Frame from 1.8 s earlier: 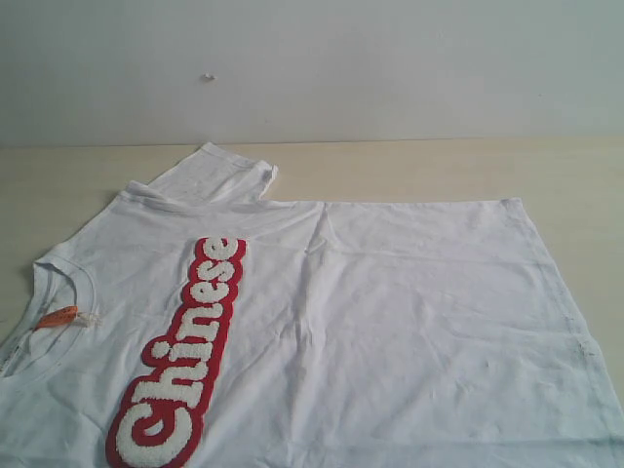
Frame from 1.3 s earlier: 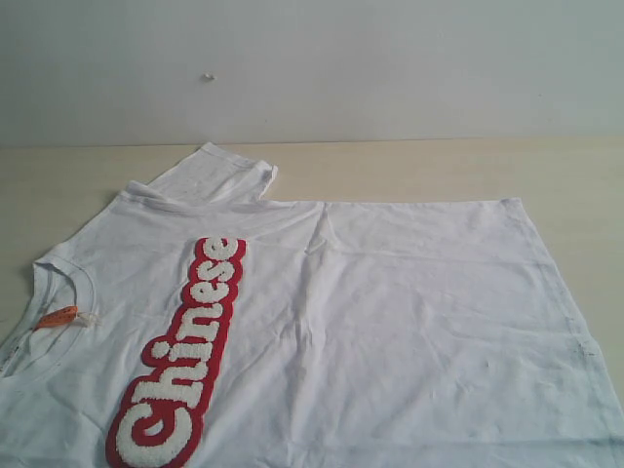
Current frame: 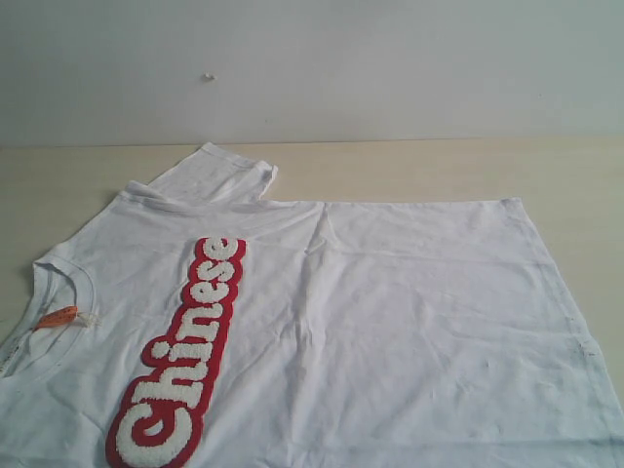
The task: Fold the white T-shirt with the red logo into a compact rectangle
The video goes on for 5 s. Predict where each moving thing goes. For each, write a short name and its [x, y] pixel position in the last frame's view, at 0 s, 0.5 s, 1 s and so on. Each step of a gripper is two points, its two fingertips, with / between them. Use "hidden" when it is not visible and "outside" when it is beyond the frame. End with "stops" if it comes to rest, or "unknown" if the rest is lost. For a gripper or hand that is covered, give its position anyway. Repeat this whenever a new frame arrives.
robot's left gripper: outside outside [101, 118]/[102, 118] [75, 285]/[75, 286] [36, 339]/[8, 458] [44, 344]/[26, 461] [45, 286]/[7, 391] [71, 260]/[32, 340] [82, 295]/[39, 368] [77, 299]/[32, 367] [79, 305]/[47, 372]
robot's right gripper: outside outside [569, 121]/[570, 120] [477, 259]/[477, 258] [505, 412]/[495, 295] [504, 410]/[494, 293] [591, 381]/[549, 272] [580, 398]/[540, 297] [568, 396]/[532, 295] [562, 394]/[526, 294] [557, 396]/[522, 298]

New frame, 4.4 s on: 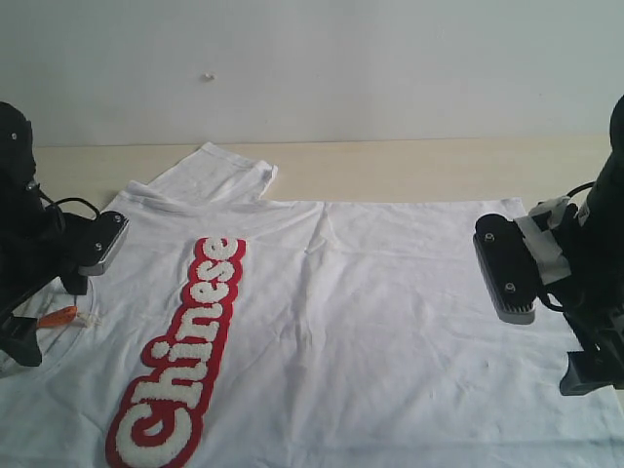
white T-shirt with red logo: [307, 333] [307, 333] [307, 333] [307, 334] [307, 335] [307, 335] [306, 336] [306, 337] [305, 338] [304, 338] [278, 310]
robot's left gripper: [77, 298]/[32, 366] [79, 305]/[45, 372] [78, 305]/[46, 371] [72, 309]/[41, 379] [72, 307]/[43, 379] [72, 307]/[44, 379] [81, 285]/[59, 358] [77, 295]/[53, 373] [63, 330]/[48, 372] [56, 332]/[55, 337] outside
robot's right gripper: [564, 394]/[529, 293] [557, 397]/[522, 298] [548, 385]/[521, 287] [562, 408]/[540, 318] [551, 402]/[530, 321] [533, 355]/[532, 351] [533, 354]/[532, 351] [533, 354]/[532, 351] [532, 354]/[532, 351] [533, 341]/[533, 338] [565, 234]/[565, 231]

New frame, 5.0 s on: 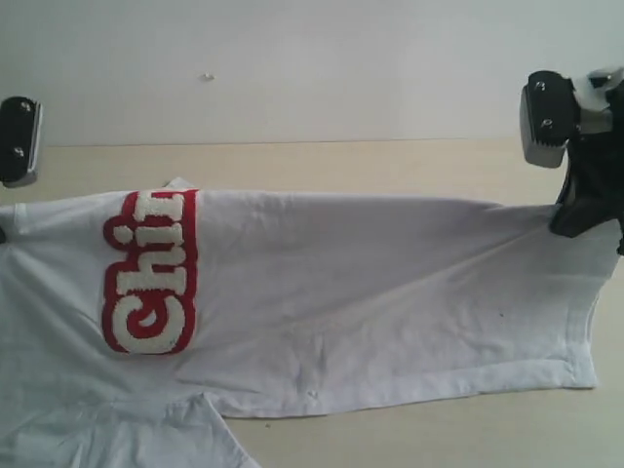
white T-shirt with red logo: [278, 310] [268, 252] [270, 264] [280, 314] [290, 364] [296, 399] [292, 370] [288, 347] stops
robot's left gripper: outside outside outside outside outside outside outside [24, 217]/[58, 241] [4, 205]/[49, 226] outside outside
robot's right gripper: [565, 234]/[565, 231] outside outside outside outside outside [537, 282]/[539, 279] [514, 242]/[519, 237] [490, 238]/[548, 167] [502, 238]/[542, 211] [494, 282]/[494, 281]

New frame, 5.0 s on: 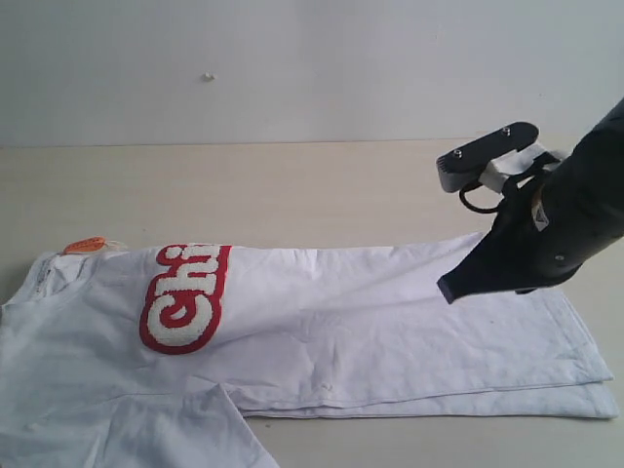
white T-shirt with red logo: [288, 343] [288, 343] [288, 343] [288, 343] [289, 343] [305, 339] [313, 333] stops
robot's left gripper: outside outside/[14, 445] outside outside outside [109, 418]/[112, 416] [143, 294]/[147, 291] [136, 297]/[156, 285] [117, 327]/[154, 312] [151, 356]/[182, 335] [200, 310]/[201, 308]
robot's right gripper: [494, 282]/[494, 281] [468, 330]/[468, 330] [466, 331]/[467, 330] [465, 329]/[466, 329] [465, 328]/[465, 328] [465, 328]/[465, 328] [465, 328]/[465, 328] [467, 332]/[468, 332] stops

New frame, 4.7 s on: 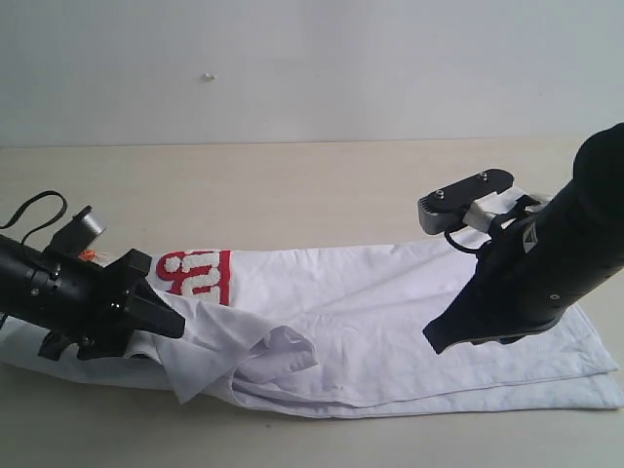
white T-shirt with red logo: [314, 330] [314, 329] [314, 329] [312, 327] [312, 327] [312, 327] [312, 327] [313, 327] [315, 327] [287, 326] [253, 324]
robot's left gripper: [162, 353]/[189, 331] [206, 283]/[209, 278] [201, 268]/[219, 232] [229, 258]/[244, 228] [102, 254]/[118, 228] outside/[33, 289] outside/[19, 307] outside/[44, 303] [60, 339]/[86, 320] [62, 338]/[70, 333] outside

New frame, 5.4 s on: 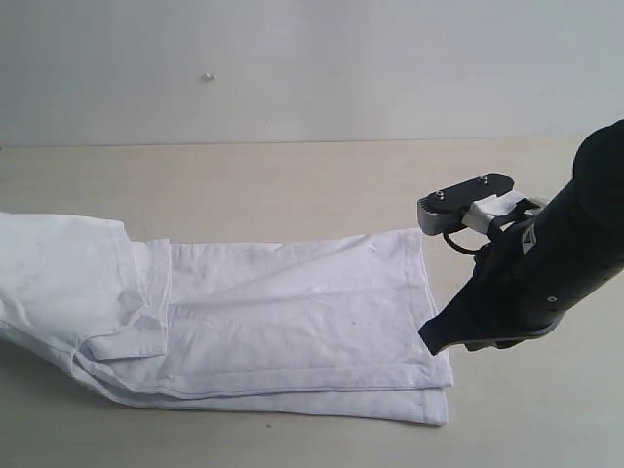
white T-shirt with red logo: [219, 318] [239, 307] [268, 304] [284, 315] [300, 327] [302, 329] [303, 331] stops
robot's left gripper: outside [83, 192]/[85, 181] [211, 180]/[213, 170] [301, 225]/[307, 216] [364, 281]/[401, 247] [327, 287]/[353, 270] [310, 341]/[337, 330] [308, 369]/[335, 357] [311, 371]/[337, 358] [307, 293]/[327, 272] [295, 270]/[317, 253]
robot's right gripper: [464, 341]/[465, 341] [464, 341]/[464, 341] [479, 328]/[480, 327] [531, 310]/[531, 309] [530, 310]/[531, 310] [519, 309]/[519, 308] [439, 302]/[440, 302] [396, 275]/[396, 275] [387, 268]/[387, 268] [392, 256]/[392, 255] [351, 317]/[351, 317]

